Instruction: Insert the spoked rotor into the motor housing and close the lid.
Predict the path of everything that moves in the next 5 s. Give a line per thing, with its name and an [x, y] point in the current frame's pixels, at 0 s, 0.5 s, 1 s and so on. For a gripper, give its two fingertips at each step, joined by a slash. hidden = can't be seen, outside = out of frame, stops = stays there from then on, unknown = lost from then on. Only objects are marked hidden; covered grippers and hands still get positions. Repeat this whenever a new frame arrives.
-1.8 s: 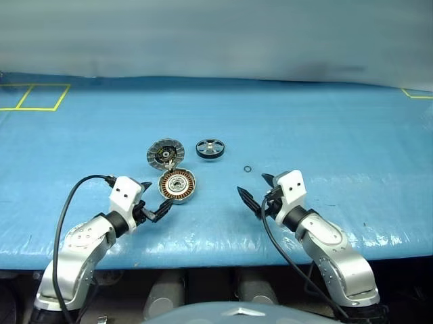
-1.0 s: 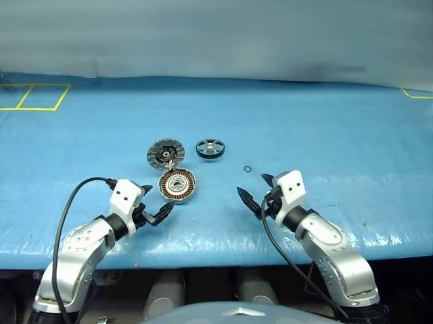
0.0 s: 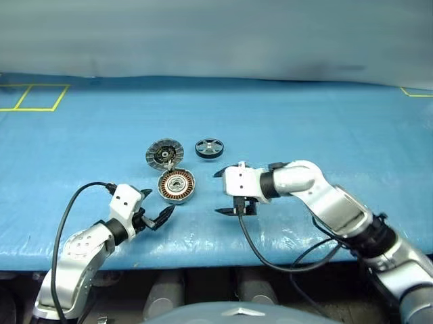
motor housing with copper coils: [177, 186] [175, 186] [174, 186] [172, 186] [172, 186] [174, 187] [193, 186] [204, 187] [210, 189] stops
round ribbed motor lid: [164, 154] [163, 154] [161, 155] [160, 155] [160, 155] [162, 155] [183, 153] [197, 154] [202, 157] stops
left gripper: [153, 190]/[175, 205] [150, 195]/[174, 210] [148, 200]/[173, 214] [149, 200]/[174, 215] [150, 199]/[175, 214] [150, 197]/[175, 212] [152, 194]/[177, 209] [155, 192]/[179, 207] [157, 190]/[181, 207] [160, 191]/[183, 207] [160, 194]/[183, 211]
right gripper: [214, 210]/[213, 176] [204, 207]/[194, 179] [194, 205]/[176, 182] [187, 199]/[169, 178] [187, 201]/[170, 182] [186, 199]/[175, 187] [203, 197]/[195, 187] [215, 199]/[206, 189] [223, 202]/[212, 187] [230, 201]/[222, 170] [235, 184]/[254, 165]

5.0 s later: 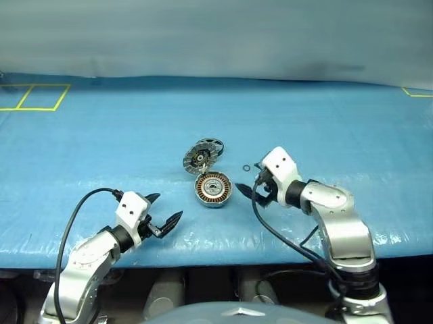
small black washer: [246, 168] [245, 168] [245, 168] [244, 169] [234, 168] [217, 173] [214, 180] [211, 186] stops
left gripper: [160, 194]/[183, 211] [165, 182]/[188, 201] stops
right gripper: [235, 184]/[254, 165] [235, 173]/[247, 167] [233, 166]/[241, 165] [238, 169]/[243, 167] [232, 168]/[236, 166] [214, 172]/[219, 170] [211, 180]/[215, 177] [208, 188]/[212, 184] stops

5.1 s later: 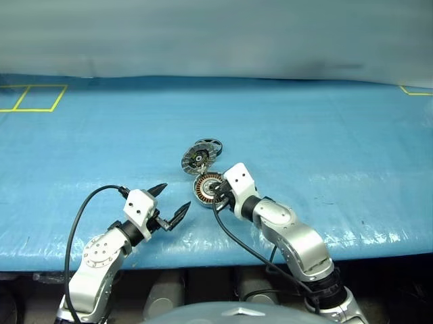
left gripper: [168, 184]/[191, 201] [168, 184]/[191, 201] [166, 186]/[189, 202] [175, 170]/[196, 192] [165, 94]/[188, 108] [174, 83]/[193, 101] [193, 107]/[206, 127] [203, 123]/[209, 145] [205, 131]/[206, 152] [205, 138]/[203, 156] [202, 141]/[200, 152]
right gripper: [210, 187]/[214, 184] [210, 187]/[214, 184] [209, 188]/[213, 184] [216, 178]/[219, 176] [230, 176]/[233, 174] [253, 185]/[256, 183] [261, 197]/[264, 195] [265, 202]/[268, 201] [268, 203]/[270, 201] stops

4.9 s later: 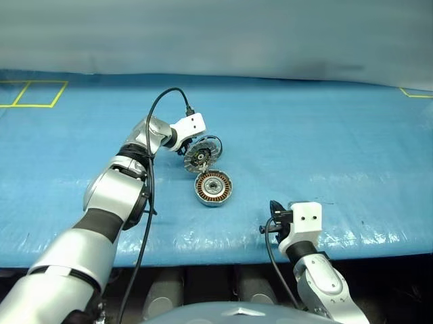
spoked rotor: [208, 148] [208, 148] [204, 145] [185, 141] [170, 155] [167, 177] [172, 188] [169, 192] [173, 197] [177, 197] [177, 196]
left gripper: [202, 140]/[200, 153] [201, 144]/[200, 149] [199, 142]/[197, 146] [179, 139]/[177, 143] [164, 152]/[163, 156] [160, 175]/[159, 179] [165, 186]/[164, 190] [162, 189]/[161, 193] [162, 184]/[162, 201] [163, 175]/[168, 196] [173, 178]/[175, 200]
right gripper: [270, 201]/[273, 200] [270, 200]/[273, 199] [269, 199]/[272, 197] [258, 189]/[261, 187] [243, 183]/[245, 181] [238, 183]/[241, 181] stops

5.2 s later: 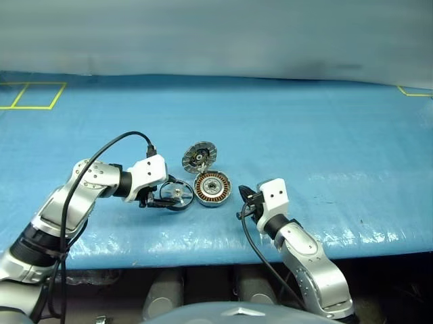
spoked rotor: [177, 195] [177, 196] [177, 196] [177, 197] [177, 197] [177, 196] [175, 196] [169, 197] [166, 203] [187, 194] [209, 184]
left gripper: [177, 180]/[178, 202] [177, 176]/[179, 196] [181, 178]/[179, 198] [181, 180]/[179, 200] [182, 182]/[179, 202] [183, 185]/[179, 204] [180, 186]/[176, 203] [172, 188]/[169, 203] [167, 194]/[163, 207] [189, 185]/[186, 197] [211, 176]/[209, 188]
right gripper: [238, 186]/[241, 185] [239, 187]/[242, 186] [240, 188]/[243, 187] [241, 188]/[244, 186] [240, 189]/[242, 188] [239, 191]/[241, 189] [234, 195]/[236, 193] [230, 198]/[232, 196] [227, 200]/[229, 198] [229, 203]/[232, 201] [232, 207]/[234, 205]

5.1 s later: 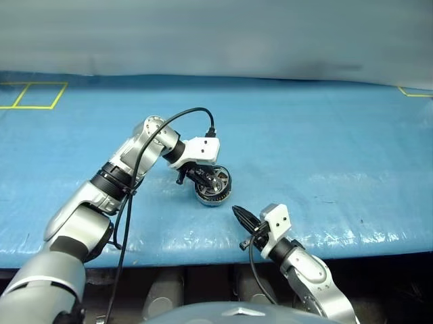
round ribbed motor lid: hidden hidden hidden hidden hidden hidden [203, 156] [202, 156] [202, 157] [206, 166] [210, 181]
left gripper: [215, 174]/[213, 186] [213, 175]/[210, 187] [213, 174]/[207, 188] [221, 172]/[203, 198] [203, 153]/[191, 171] [184, 135]/[178, 144] [173, 122]/[172, 125] [193, 134]/[192, 136] [208, 142]/[208, 145] [220, 155]/[219, 158] [226, 172]/[225, 176]
right gripper: [232, 207]/[234, 205] [232, 206]/[234, 204] [231, 206]/[233, 204] [232, 206]/[234, 204] [224, 196]/[226, 193] [216, 185]/[218, 183] [212, 178]/[214, 176] [224, 185]/[226, 183] [238, 187]/[241, 186] [248, 185]/[251, 183] [248, 181]/[251, 180]

